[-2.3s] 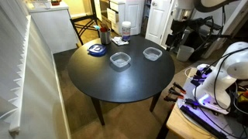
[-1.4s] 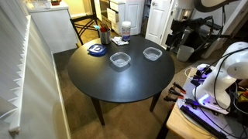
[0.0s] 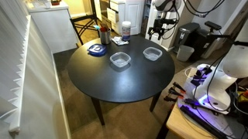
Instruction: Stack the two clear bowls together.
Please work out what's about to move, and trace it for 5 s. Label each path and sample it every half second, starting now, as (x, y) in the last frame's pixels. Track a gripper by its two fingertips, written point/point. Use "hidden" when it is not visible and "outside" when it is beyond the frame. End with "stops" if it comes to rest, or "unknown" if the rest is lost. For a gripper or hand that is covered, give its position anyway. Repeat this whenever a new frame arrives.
clear plastic bowl: (152, 54) (152, 54) (152, 54) (152, 53) (152, 53) (151, 52) (149, 50) (145, 47) (140, 43) (134, 43) (126, 47)
gripper: (158, 40)/(150, 40) (153, 45)/(145, 45) (154, 48)/(146, 47) (151, 49)/(143, 47) (148, 50)/(144, 49) (146, 50)/(145, 50) (146, 44)/(145, 43) (144, 37)/(143, 37) (136, 40)/(136, 40) (129, 41)/(128, 41) (122, 45)/(121, 45)

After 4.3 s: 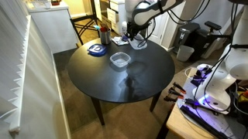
clear plastic bowl: (138, 42) (130, 45) (122, 49) (119, 56) (121, 57) (121, 58) stops
gripper: (132, 40)/(132, 40) (125, 42)/(125, 42) (118, 47)/(118, 48) (115, 53)/(114, 53) (115, 54)/(115, 55) (118, 53)/(113, 55) (122, 51)/(113, 55) (131, 49)/(122, 54) (140, 42)/(131, 47) (135, 44)/(127, 48) (127, 52)/(119, 57)

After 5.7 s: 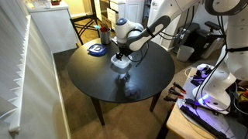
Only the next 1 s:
gripper: (128, 54)/(121, 60) (129, 52)/(122, 58) (131, 47)/(123, 53)

